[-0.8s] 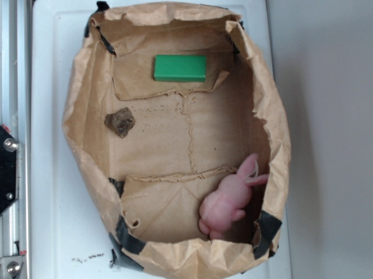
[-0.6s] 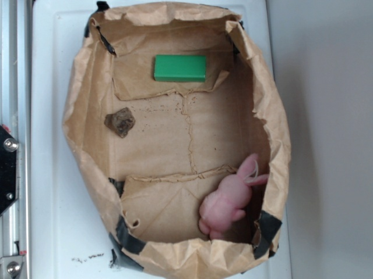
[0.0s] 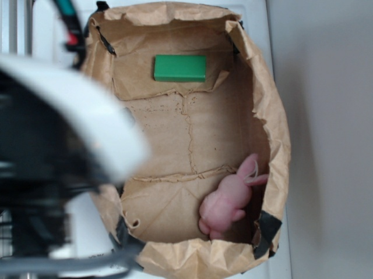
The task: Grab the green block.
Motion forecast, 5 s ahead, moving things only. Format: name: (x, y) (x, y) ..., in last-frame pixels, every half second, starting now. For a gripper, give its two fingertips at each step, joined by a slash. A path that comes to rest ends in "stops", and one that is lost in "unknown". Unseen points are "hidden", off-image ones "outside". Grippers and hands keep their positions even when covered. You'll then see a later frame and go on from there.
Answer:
black robot gripper: (44, 232)/(44, 131) (154, 214)/(152, 116) (150, 192)/(147, 102) (149, 183)/(145, 96) (162, 176)/(157, 90) (186, 162)/(180, 79) (204, 150)/(199, 70) (192, 139)/(188, 62) (193, 126)/(187, 52) (199, 119)/(191, 48) (201, 117)/(193, 47)

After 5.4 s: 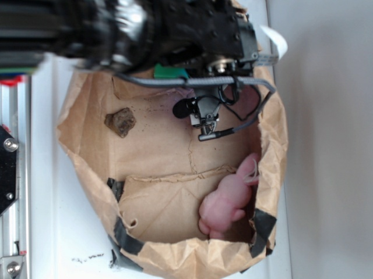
green block: (180, 68) (180, 68) (180, 68) (182, 69) (184, 70) (184, 70) (180, 72) (168, 78) (152, 88) (152, 108) (167, 118)
black robot gripper: (201, 116)/(194, 47) (191, 111)/(186, 45) (196, 104)/(189, 44) (200, 94)/(193, 51) (201, 87)/(196, 57) (200, 86)/(196, 57) (198, 89)/(192, 58) (190, 96)/(180, 60) (175, 108)/(163, 68) (180, 129)/(170, 88) (194, 140)/(184, 98)

